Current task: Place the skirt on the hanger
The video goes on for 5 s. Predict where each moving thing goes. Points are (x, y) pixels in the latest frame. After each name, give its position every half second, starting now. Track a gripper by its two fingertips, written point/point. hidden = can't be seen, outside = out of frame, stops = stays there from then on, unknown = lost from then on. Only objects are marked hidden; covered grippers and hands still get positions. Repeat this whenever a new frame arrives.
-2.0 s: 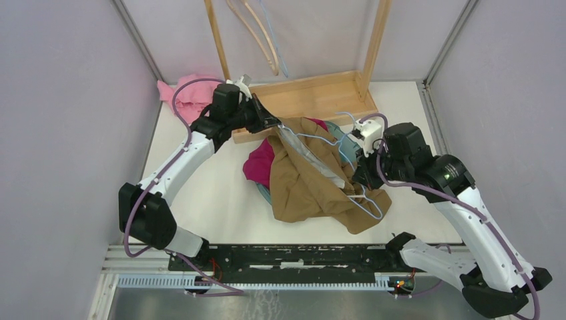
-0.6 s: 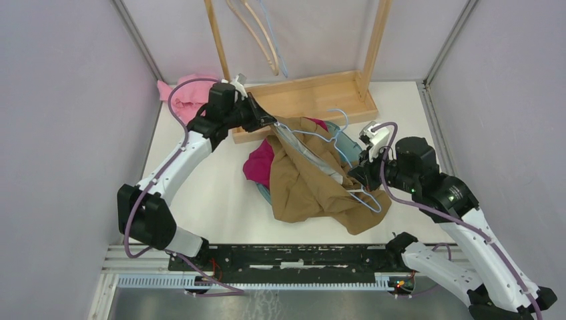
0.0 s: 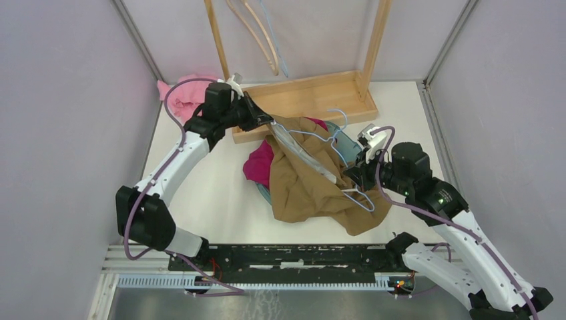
light blue wire hanger: (326, 156) (327, 153) (329, 150) (331, 148) (330, 148) (330, 148) (330, 147) (331, 145) (332, 143) stops
robot's right gripper: (343, 170)/(343, 170) (345, 164)/(345, 164) (352, 160)/(352, 160) (352, 158)/(352, 158) (350, 159)/(350, 159) (349, 158)/(349, 158) (351, 156)/(351, 156) (353, 155)/(353, 155) stops

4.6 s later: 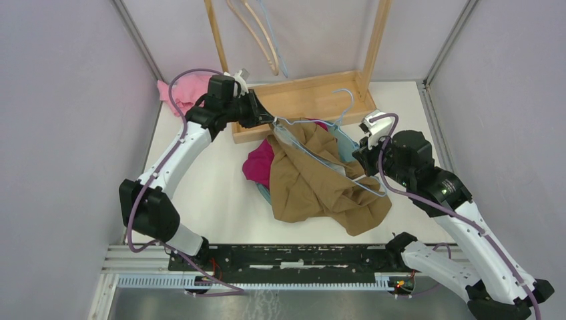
light blue wire hanger: (333, 141) (330, 141) (328, 141) (326, 141) (323, 140) (320, 138) stops
robot's left gripper: (272, 120)/(274, 119) (272, 120)/(274, 119) (272, 120)/(274, 119) (272, 120)/(274, 119) (273, 119)/(275, 119) (271, 114)/(273, 114) (260, 108)/(262, 107) (257, 118)/(258, 117) (265, 120)/(265, 119) (266, 120)/(268, 120) (267, 121)/(270, 120)
robot's right gripper: (354, 152)/(354, 152) (351, 150)/(351, 150) (348, 148)/(348, 148) (345, 150)/(345, 150) (342, 147)/(342, 147) (338, 145)/(338, 145) stops

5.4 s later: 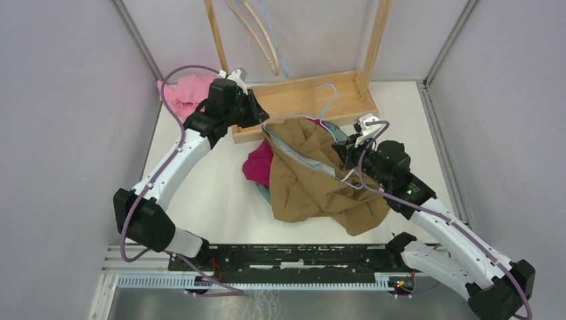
light blue wire hanger: (317, 138) (317, 138) (317, 138) (317, 138) (317, 138) (317, 138) (317, 138) (318, 138) (322, 137) (342, 129) (356, 106)
robot's left gripper: (265, 117)/(269, 116) (263, 117)/(266, 116) (261, 120)/(264, 119) (262, 120)/(266, 119) (267, 119)/(269, 119) (272, 121)/(272, 121) (277, 124)/(277, 124) (270, 119)/(276, 118) (262, 111)/(269, 110) stops
robot's right gripper: (334, 144)/(334, 144) (334, 144)/(334, 144) (334, 144)/(334, 144) (334, 144)/(334, 144) (334, 144)/(334, 144) (333, 144)/(333, 144) (333, 144)/(333, 144) (333, 144)/(333, 144) (339, 144)/(339, 144) (361, 138)/(361, 138) (376, 112)/(376, 112)

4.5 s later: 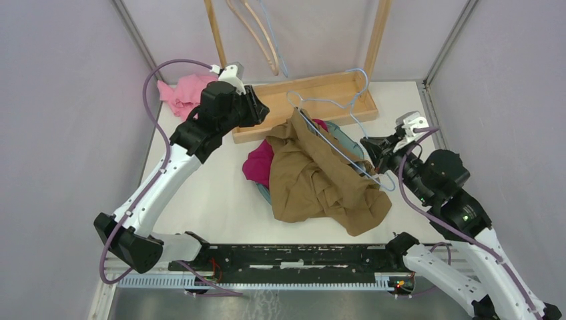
brown pleated skirt: (324, 176) (331, 172) (345, 154) (362, 126) (356, 99) (343, 82) (347, 80) (345, 81) (344, 87) (345, 88) (348, 84)
light blue wire hanger: (343, 128) (356, 105) (370, 69) (388, 42) (378, 18) (374, 7) (367, 9) (364, 11) (359, 20) stops
robot's left gripper: (261, 110)/(268, 109) (261, 111)/(268, 110) (261, 113)/(268, 112) (262, 115)/(269, 115) (262, 120)/(269, 119) (262, 127)/(269, 127) stops
robot's right gripper: (362, 137)/(362, 137) (376, 111)/(376, 111) (390, 65)/(390, 65) (419, 32)/(419, 32) outside outside outside outside (368, 13)/(368, 13) (371, 21)/(377, 20) (379, 32)/(399, 32)

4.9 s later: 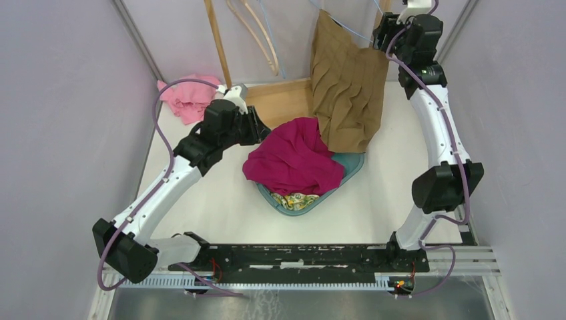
robot's left gripper: (264, 131)/(270, 131) (262, 132)/(269, 132) (254, 135)/(272, 133) (251, 140)/(273, 138) (253, 141)/(275, 139) (255, 142)/(277, 140) (254, 142)/(276, 140) (245, 154)/(266, 152) (240, 162)/(261, 160) (237, 166)/(257, 165) (246, 166)/(267, 164)
robot's right gripper: (376, 31)/(394, 30) (390, 38)/(417, 39) (377, 97)/(391, 98) (334, 98)/(345, 98) (340, 86)/(352, 87) (350, 69)/(363, 71) (345, 80)/(358, 82) (331, 123)/(345, 121) (327, 150)/(349, 147) (328, 154)/(349, 153) (326, 155)/(347, 155)

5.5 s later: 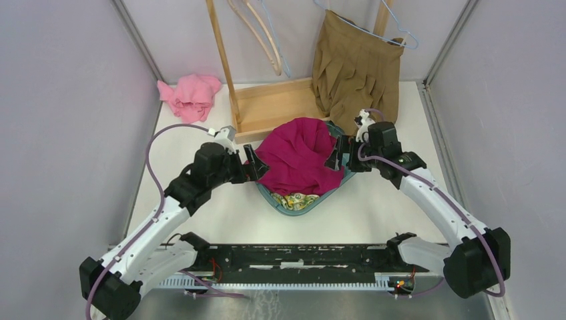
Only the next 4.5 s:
magenta garment: (294, 158) (294, 159) (295, 159) (295, 159) (303, 156) (313, 149) stops
robot's left gripper: (249, 170)/(269, 168) (253, 169)/(272, 167) (258, 168)/(277, 167) (260, 167)/(279, 165) (259, 167)/(278, 165) (260, 167)/(279, 166) (263, 171)/(282, 169) stops
robot's right gripper: (325, 165)/(345, 165) (311, 166)/(332, 162) (293, 179)/(313, 167) (303, 172)/(303, 172) (315, 143)/(315, 143) (336, 127)/(336, 127) (327, 148)/(327, 148) (333, 137)/(333, 137) (337, 137)/(338, 136) (333, 137)/(350, 135)

